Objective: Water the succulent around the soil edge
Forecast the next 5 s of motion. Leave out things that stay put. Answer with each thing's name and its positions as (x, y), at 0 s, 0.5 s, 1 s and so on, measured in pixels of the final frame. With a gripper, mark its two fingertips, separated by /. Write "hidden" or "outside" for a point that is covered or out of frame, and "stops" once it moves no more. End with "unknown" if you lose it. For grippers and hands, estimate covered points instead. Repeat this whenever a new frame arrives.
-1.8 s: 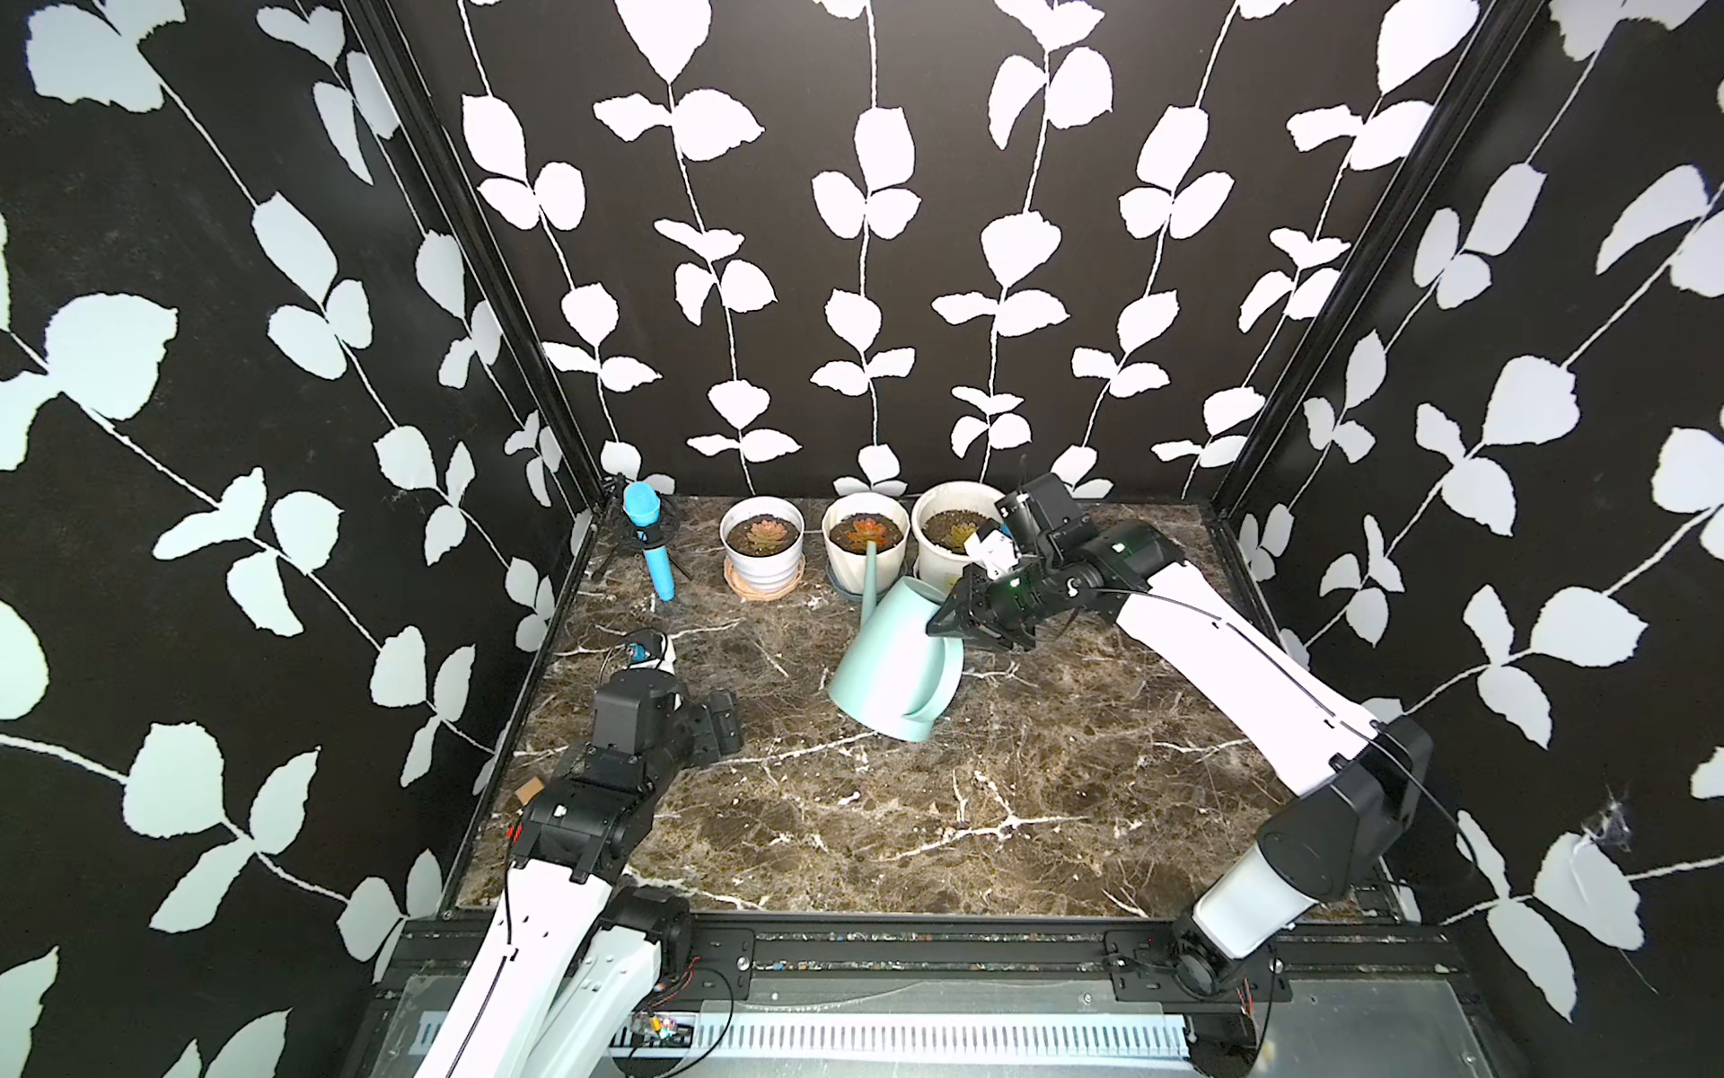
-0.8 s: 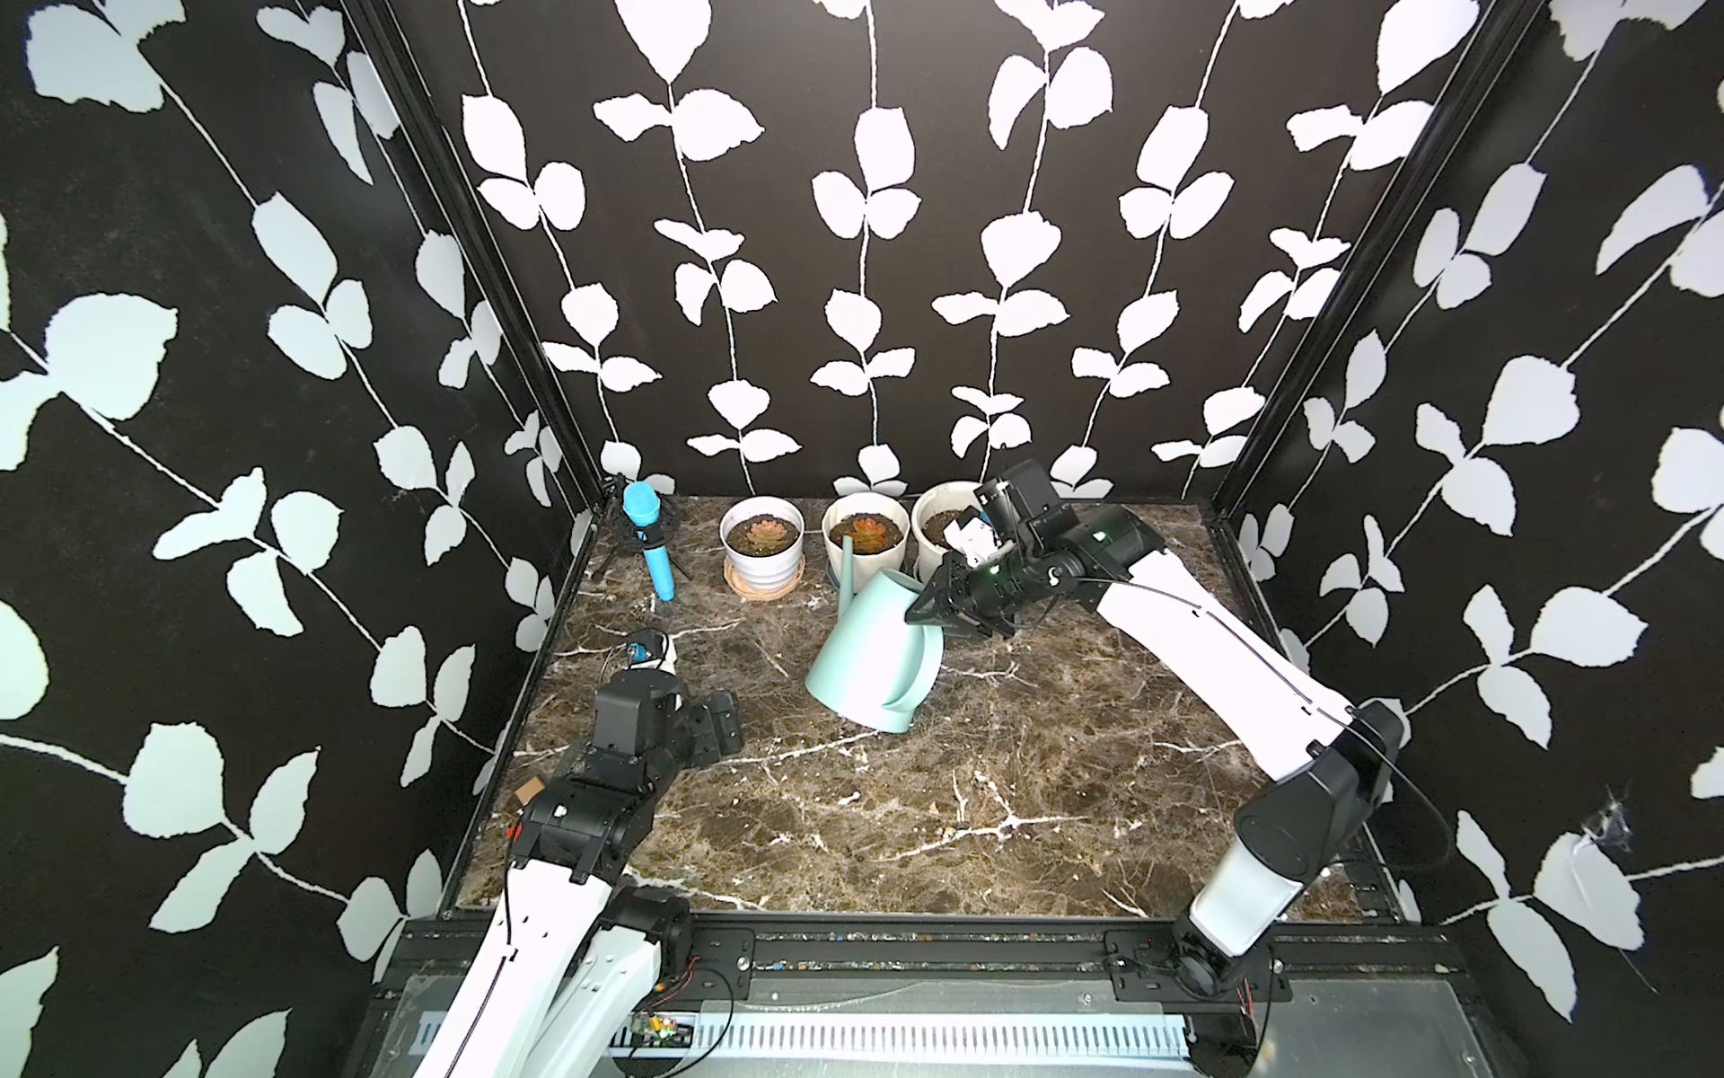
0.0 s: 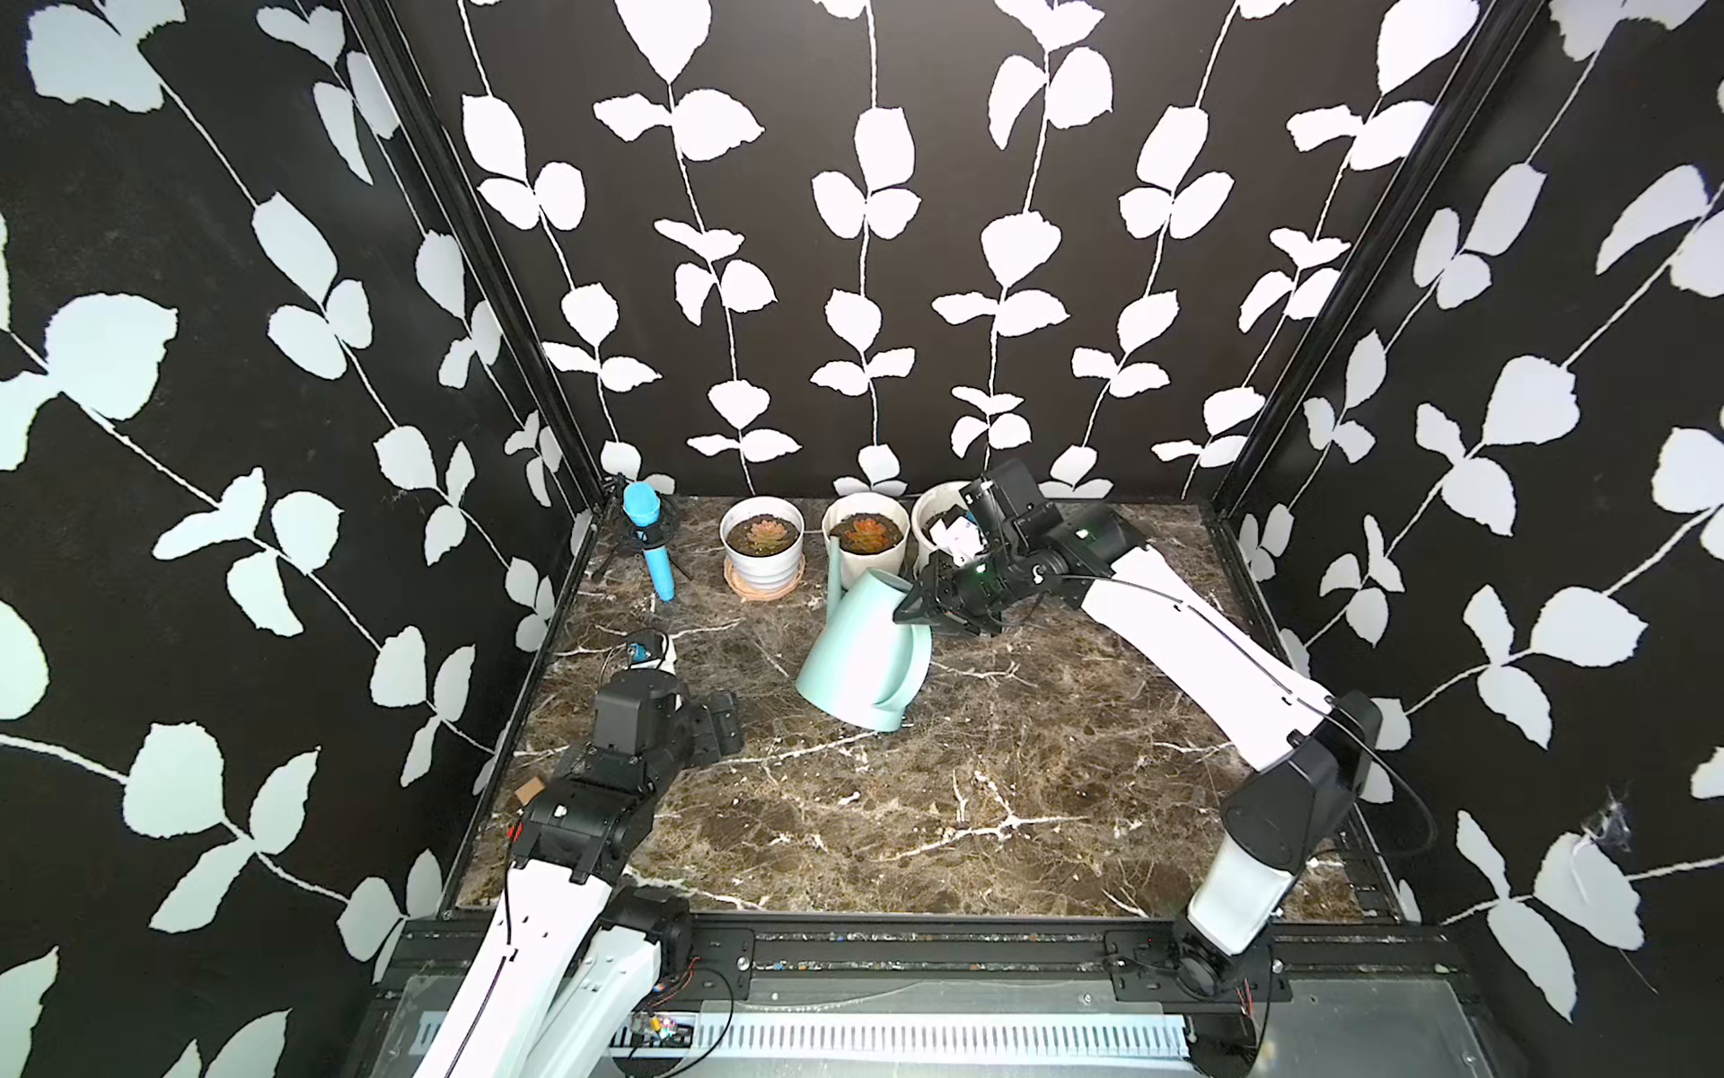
mint green watering can: (862, 647) (869, 668) (870, 702) (854, 688) (845, 682) (843, 682) (843, 682) (843, 682) (843, 682) (834, 683) (827, 685)
left gripper: (649, 695)/(730, 698) (643, 697)/(723, 700) (622, 705)/(704, 708) (605, 714)/(688, 716) (608, 712)/(692, 713) (637, 704)/(719, 713) (700, 694)/(778, 715) (778, 683)/(852, 711) (859, 680)/(932, 704) (839, 693)/(897, 715) (817, 698)/(857, 715)
right gripper: (892, 617)/(902, 606) (886, 652)/(898, 640) (877, 711)/(891, 698) (860, 722)/(876, 713) (838, 725)/(874, 710) (884, 734)/(965, 708) (1047, 744)/(1141, 727) (1157, 754)/(1260, 746) (1176, 762)/(1281, 758) (1164, 758)/(1269, 753) (1159, 757)/(1264, 752)

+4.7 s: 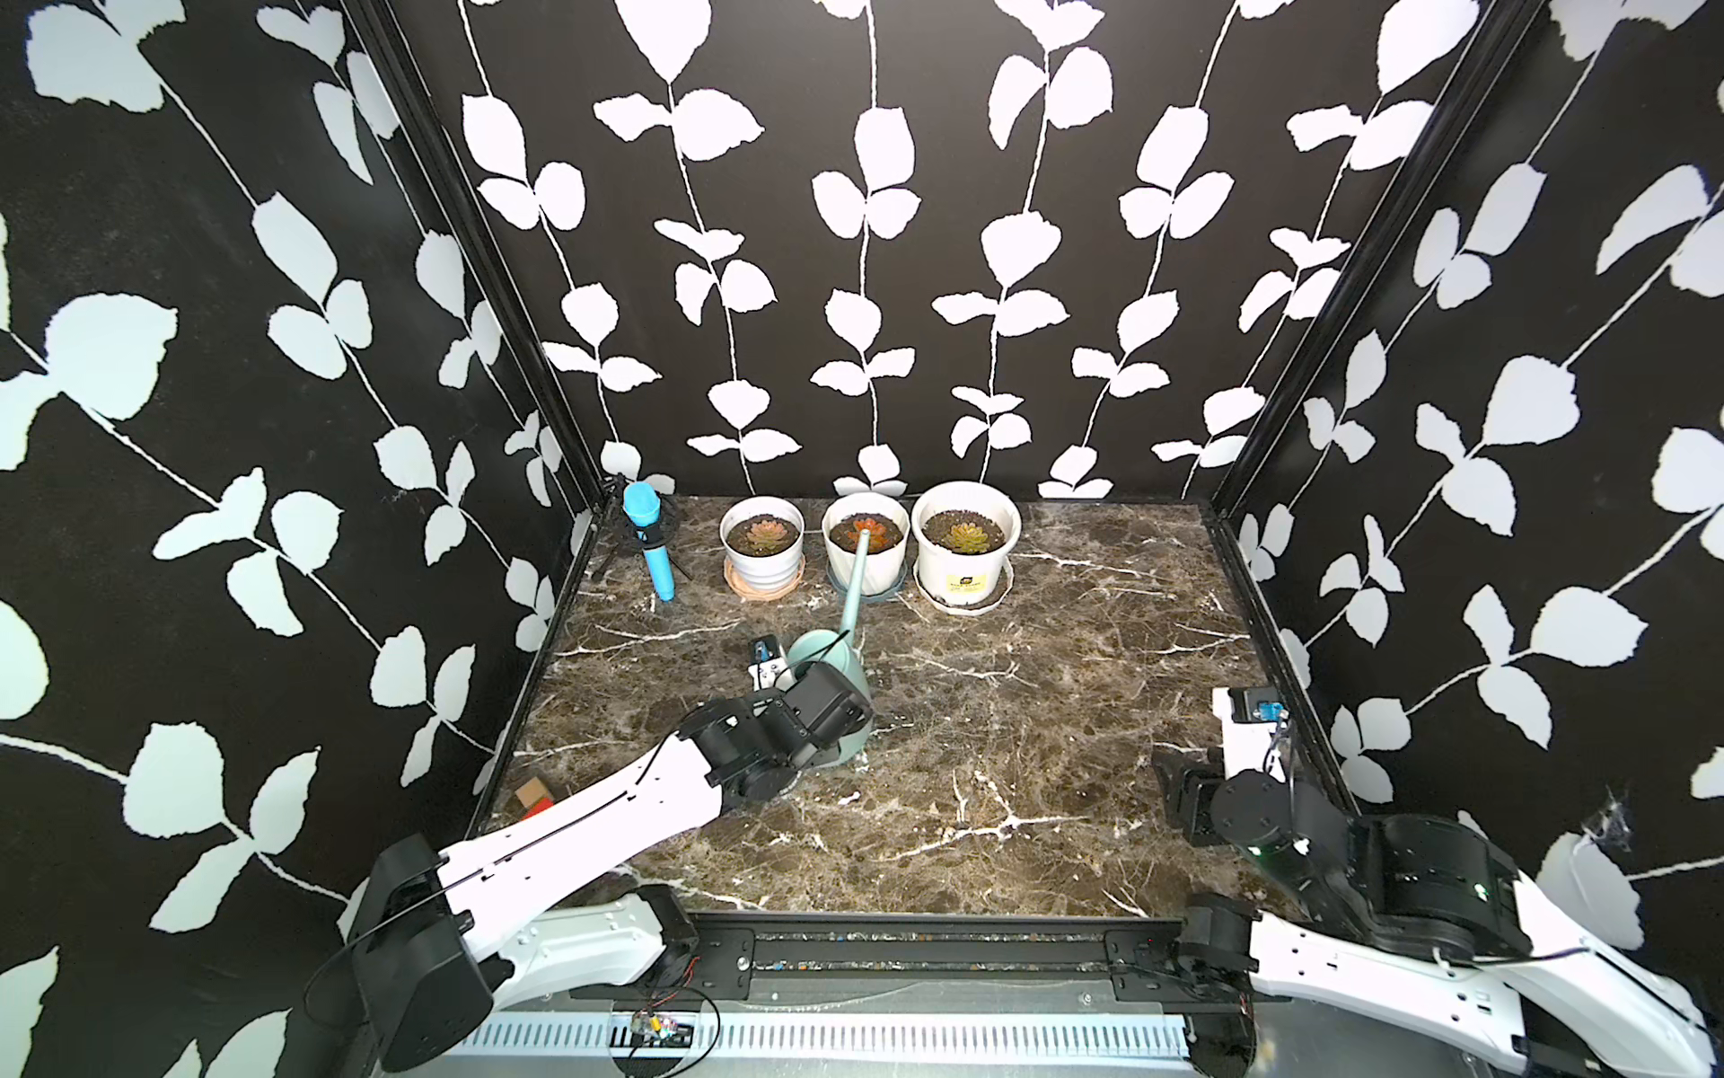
mint green watering can: (827, 685) (827, 685) (824, 687) (824, 687) (809, 687) (745, 679) (698, 674) stops
left gripper: (819, 698)/(865, 720) (816, 698)/(851, 711) (807, 695)/(826, 706) (802, 695)/(818, 703) (790, 695)/(807, 703) (730, 684)/(746, 690) (685, 677)/(702, 682) (687, 672)/(704, 678) (689, 668)/(707, 673) (690, 658)/(708, 664) (690, 646)/(708, 652)
right gripper: (1161, 757)/(1266, 752) (1158, 757)/(1263, 752) (1158, 757)/(1263, 752) (1159, 757)/(1264, 752) (1163, 759)/(1268, 754) (1158, 750)/(1263, 745) (1145, 743)/(1249, 733) (1128, 735)/(1229, 720) (1111, 728)/(1209, 708) (1102, 725)/(1199, 703) (1098, 725)/(1195, 703)

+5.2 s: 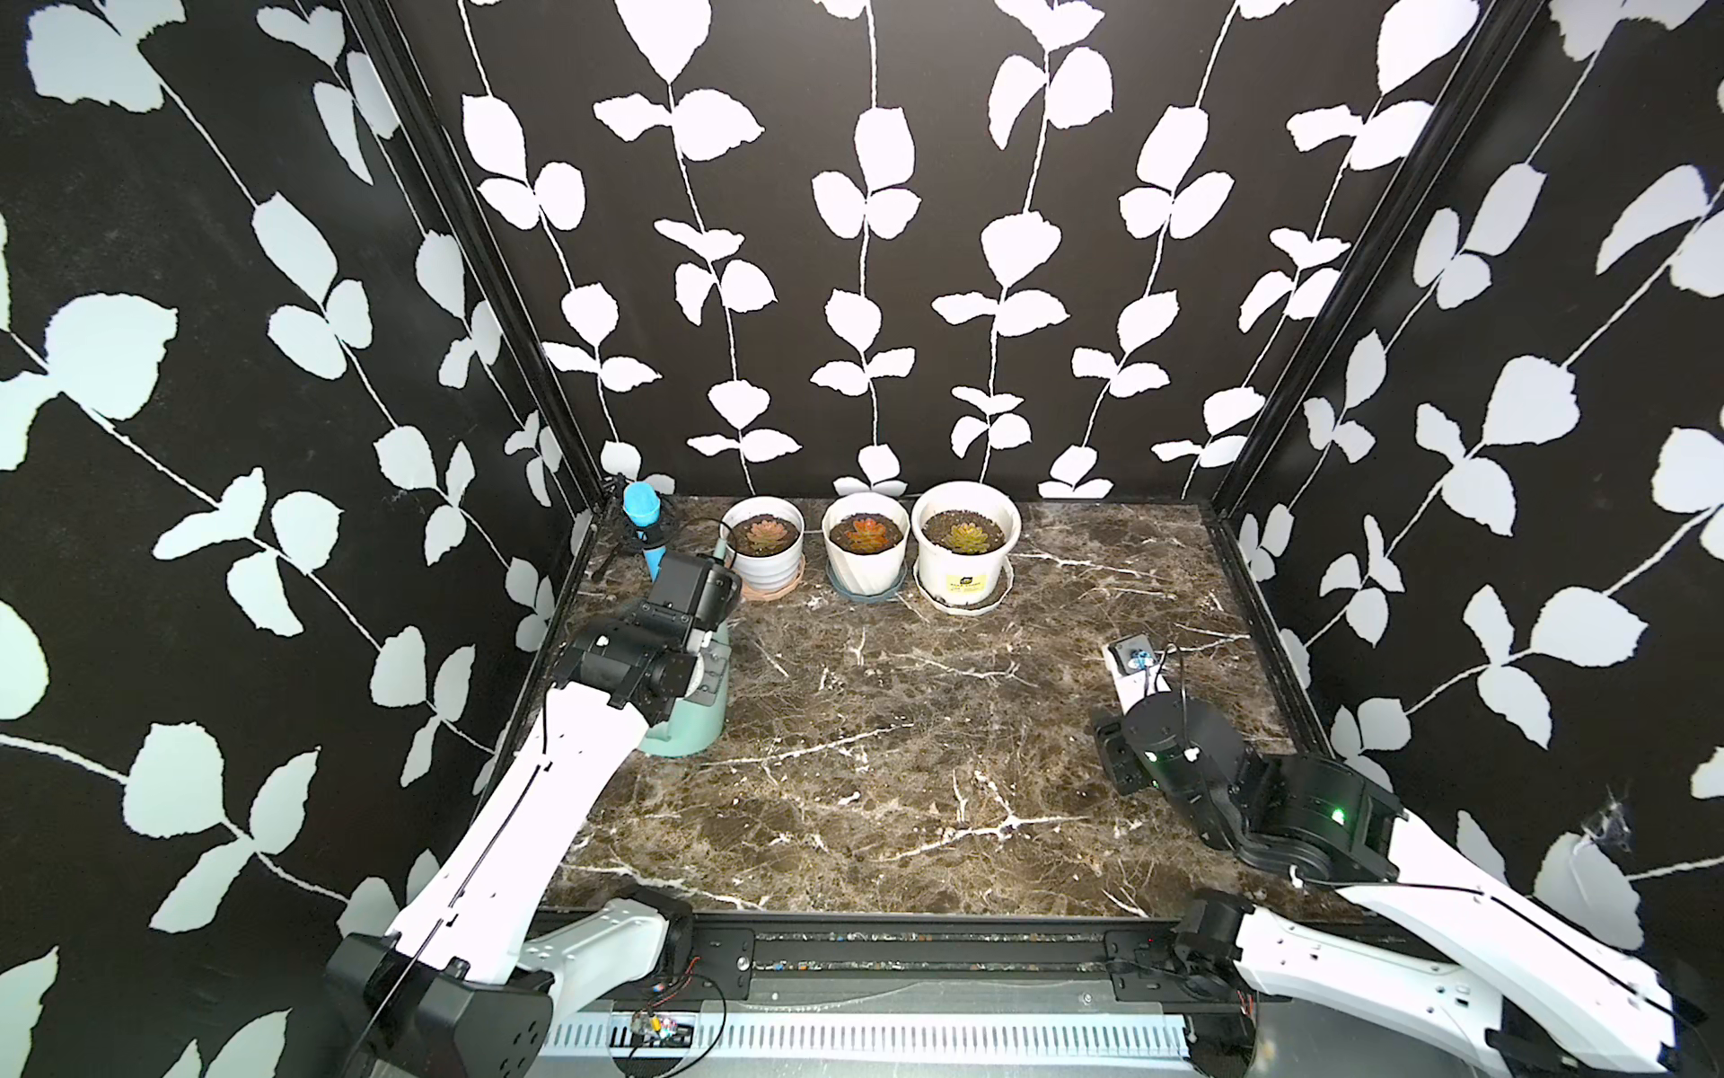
mint green watering can: (684, 674) (683, 661) (681, 651) (682, 641) (682, 632) (669, 615) (654, 596) (649, 599) (647, 599) (655, 596) (663, 592)
left gripper: (690, 641)/(708, 647) (692, 627)/(711, 632) (692, 611)/(711, 616) (695, 596)/(714, 602) (700, 586)/(719, 592) (711, 580)/(729, 589) (725, 580)/(741, 591) (724, 588)/(740, 599) (727, 588)/(743, 599) (736, 583)/(752, 594) (742, 578)/(758, 589)

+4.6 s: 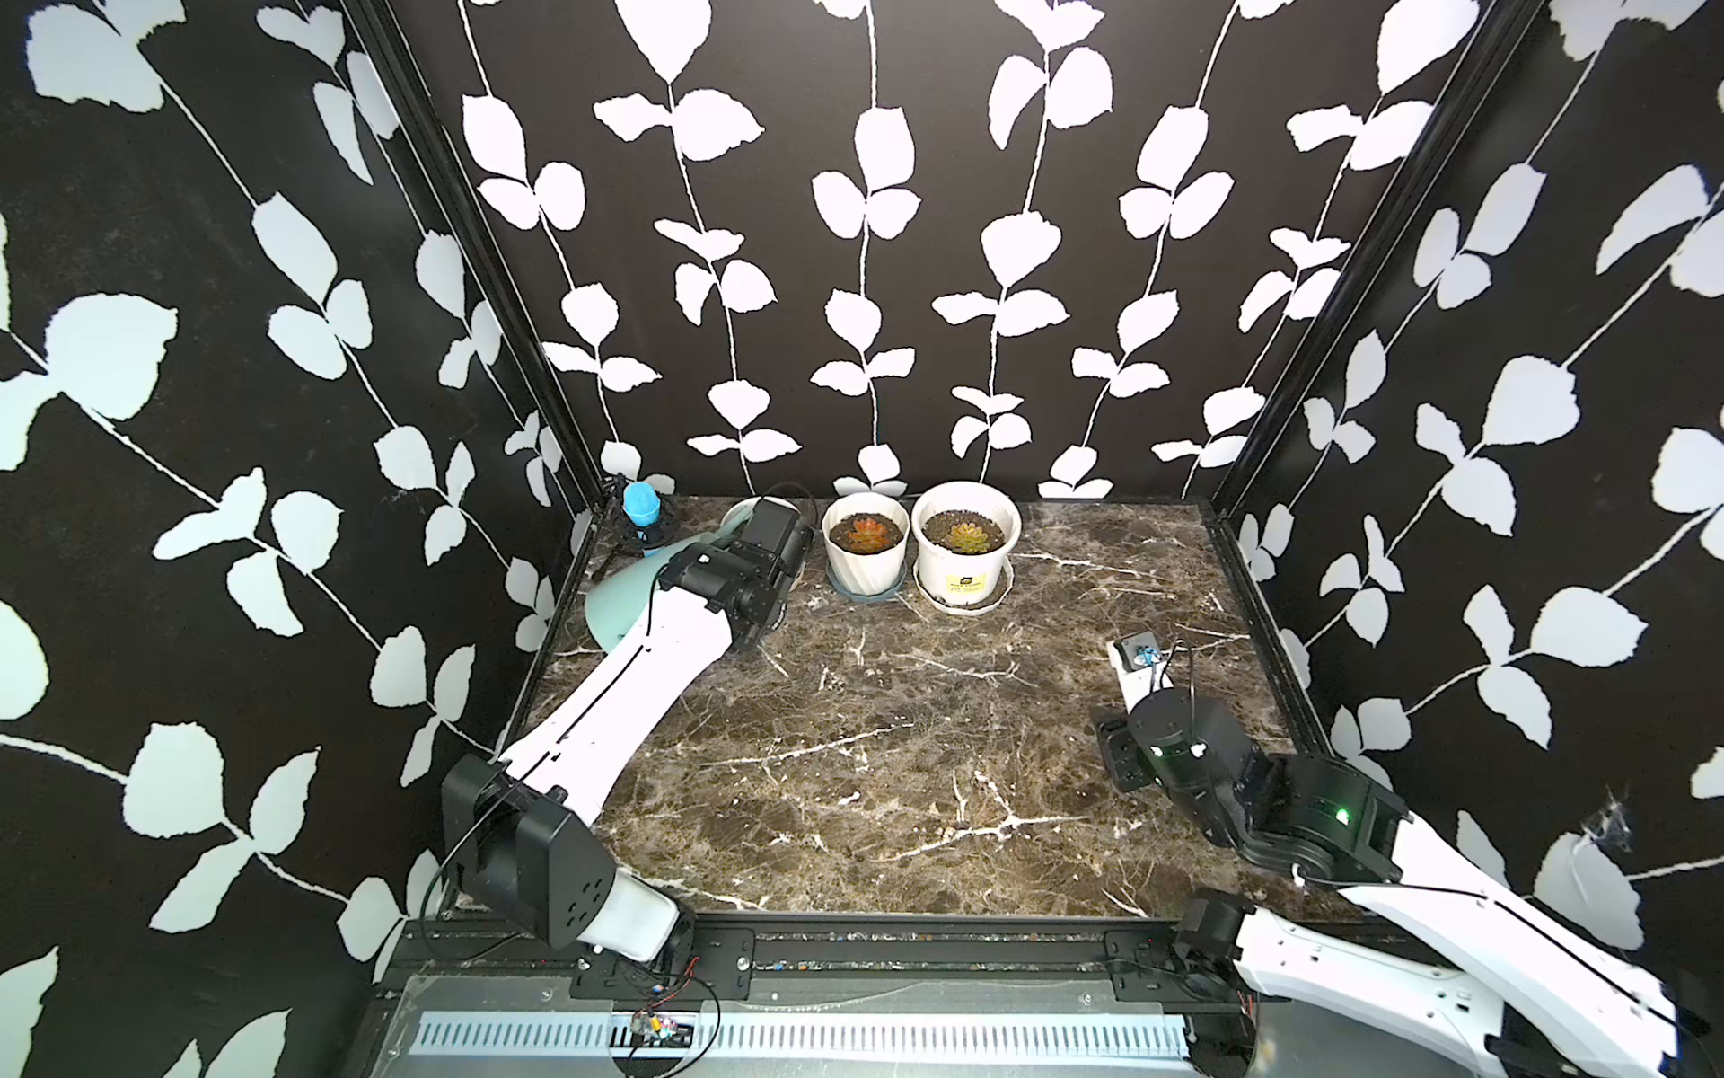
mint green watering can: (657, 596) (664, 591) (671, 588) (677, 588) (684, 588) stops
left gripper: (738, 582)/(754, 593) (743, 577)/(759, 588) (750, 575)/(766, 586) (760, 575)/(776, 586) (768, 575)/(784, 586) (774, 577)/(791, 588) (780, 579)/(796, 590) (781, 583)/(797, 594) (780, 589)/(796, 600) stops

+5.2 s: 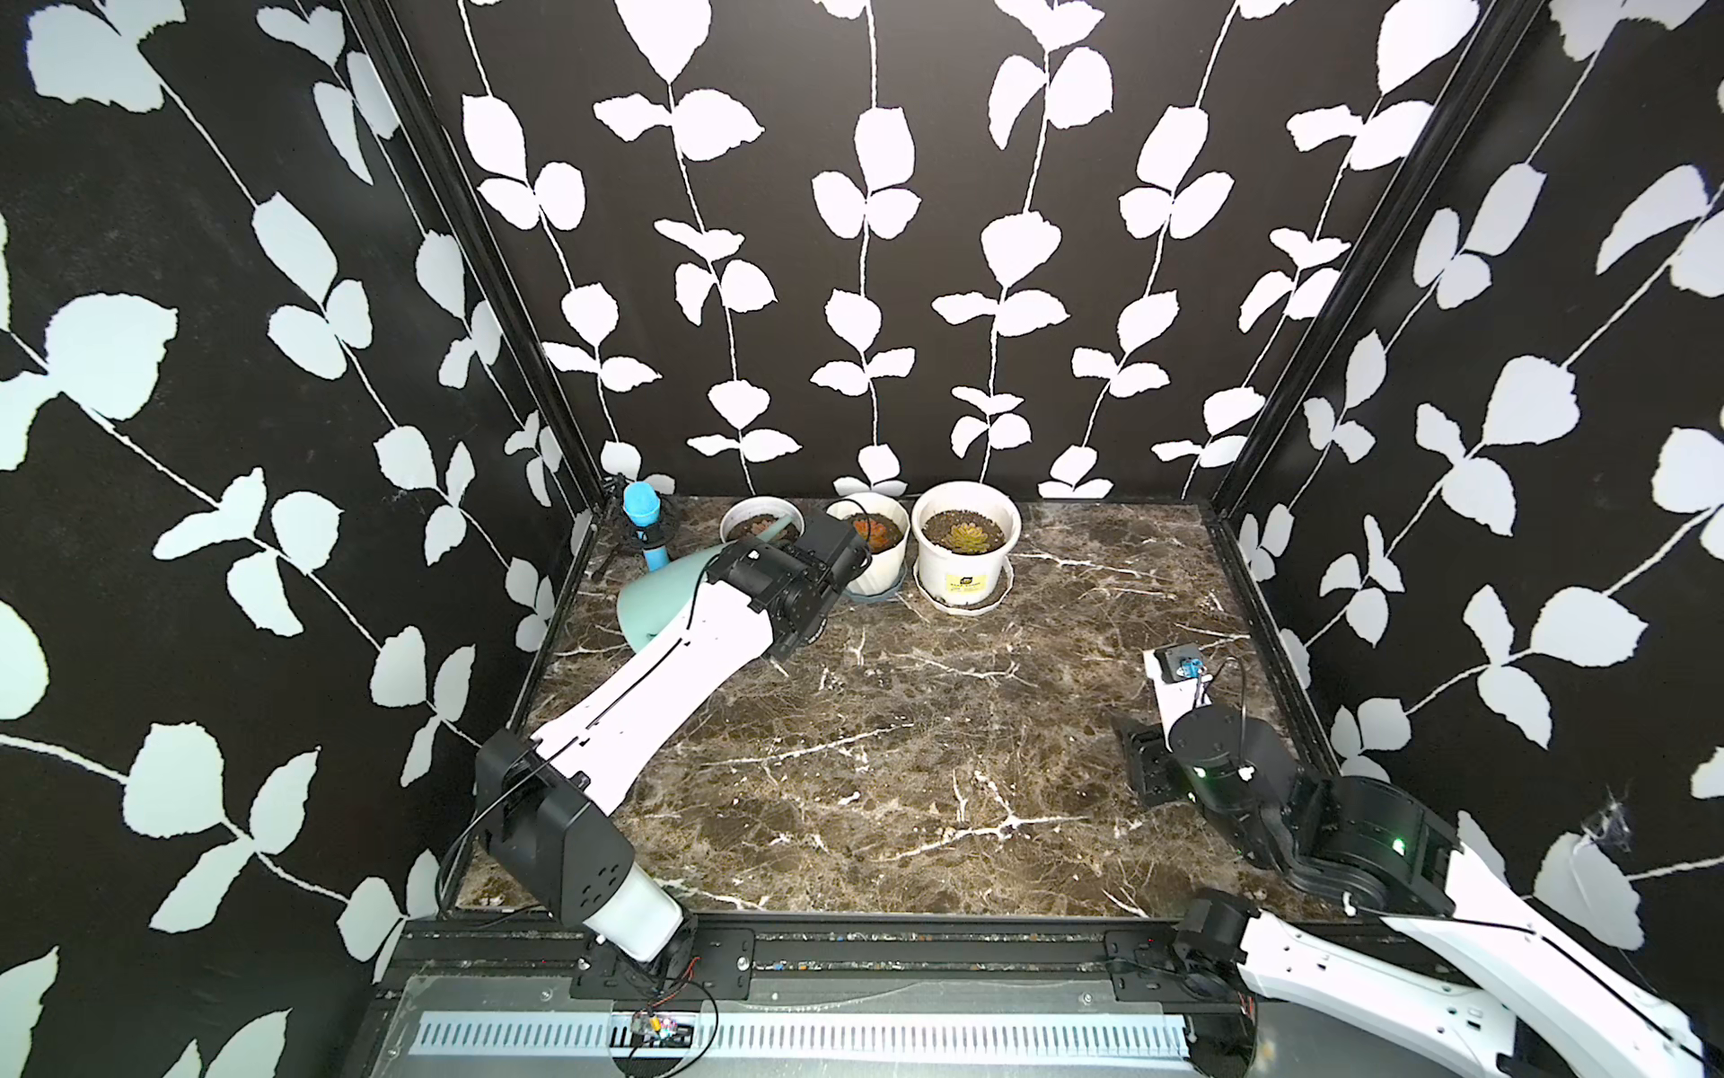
mint green watering can: (690, 598) (689, 605) (683, 611) (677, 618) (672, 624) (664, 630) (655, 636) (646, 641) (638, 642) (629, 643) (623, 644)
left gripper: (781, 601)/(797, 612) (780, 605)/(796, 616) (774, 614)/(790, 624) (766, 623)/(783, 634) (763, 630)/(779, 640) (757, 634)/(773, 645) (750, 639)/(766, 650) (744, 644)/(760, 655) (736, 644)/(752, 655) (728, 644)/(744, 655) (722, 644)/(738, 654)

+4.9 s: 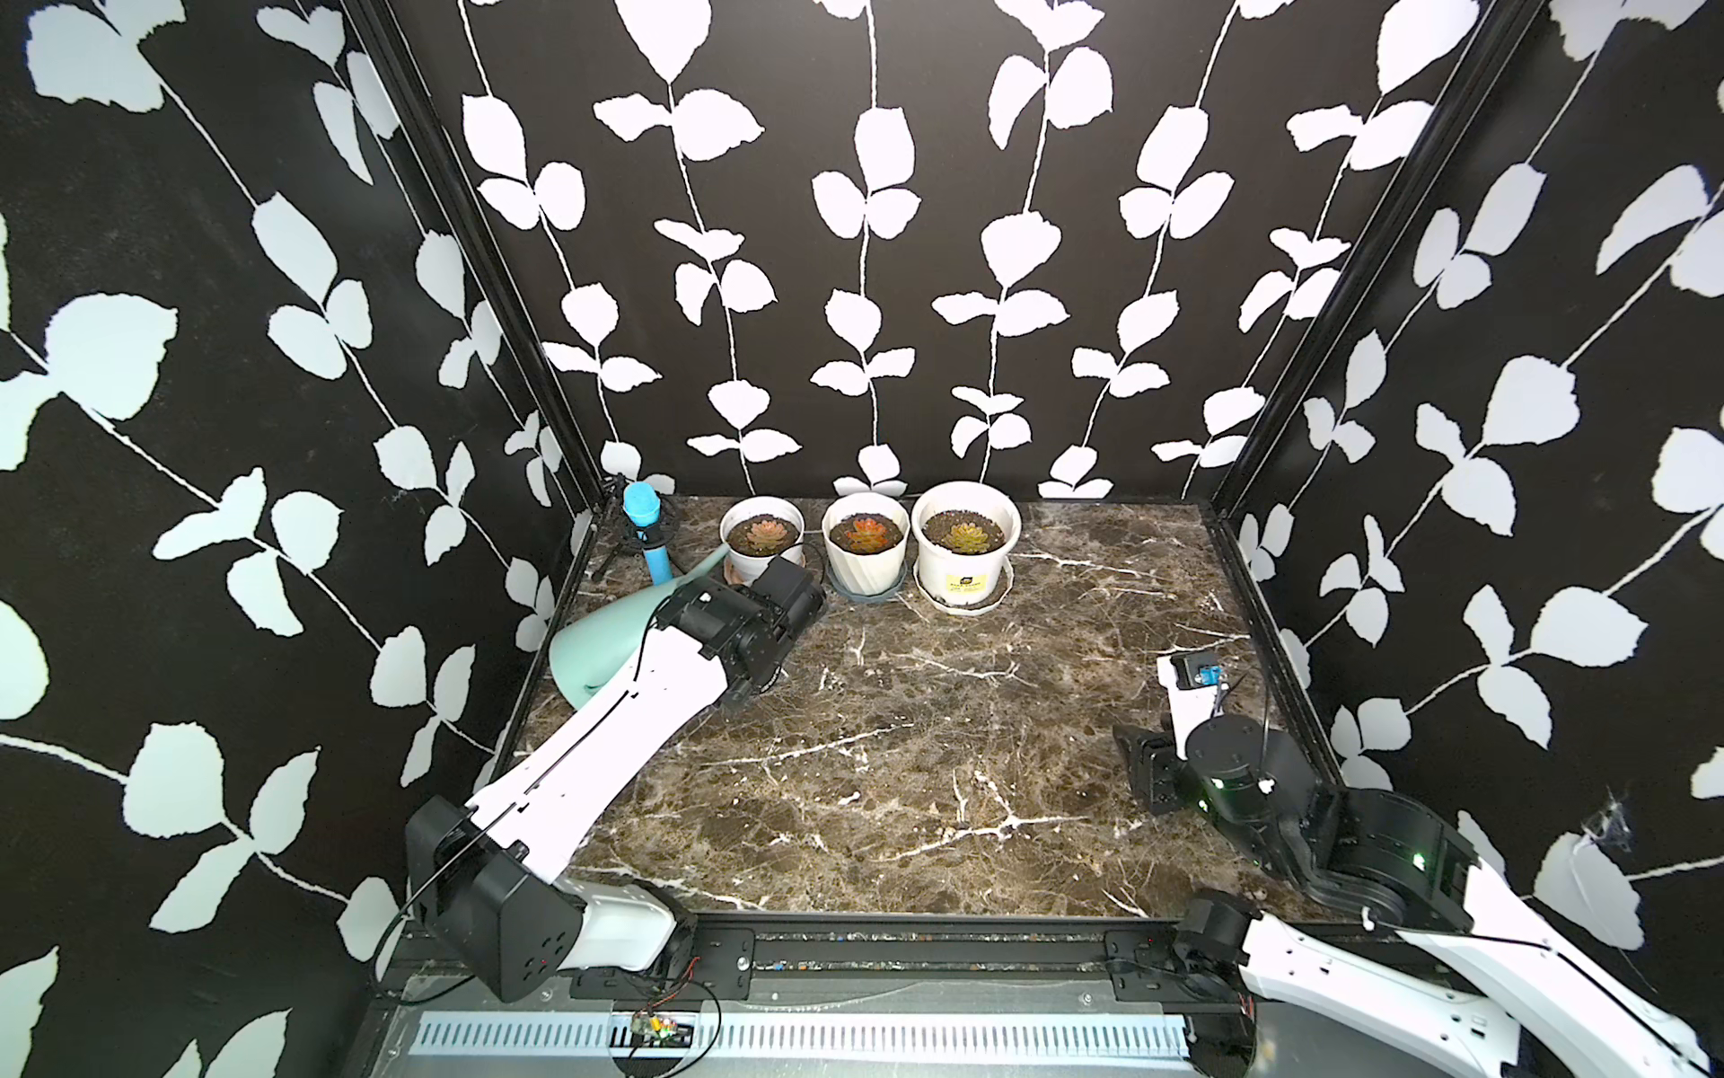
mint green watering can: (622, 644) (624, 642) (636, 637) (700, 642) (770, 657) (794, 666) (817, 675) (828, 679) stops
left gripper: (722, 644)/(738, 655) (720, 642)/(736, 653) (716, 638)/(732, 649) (714, 648)/(731, 658) (732, 676)/(749, 684) (757, 686)/(773, 694) (782, 697)/(798, 705) (748, 688)/(789, 689) (675, 667)/(756, 656) (602, 646)/(723, 624) (585, 656)/(701, 641)
right gripper: (1121, 733)/(1223, 720) (1119, 733)/(1221, 720) (1118, 735)/(1220, 720) (1113, 736)/(1213, 720) (1100, 740)/(1199, 724) (1080, 748)/(1175, 732) (1059, 757)/(1152, 740) (1058, 740)/(1160, 723) (1071, 706)/(1190, 687) (1083, 672)/(1220, 651) (1114, 666)/(1230, 661)

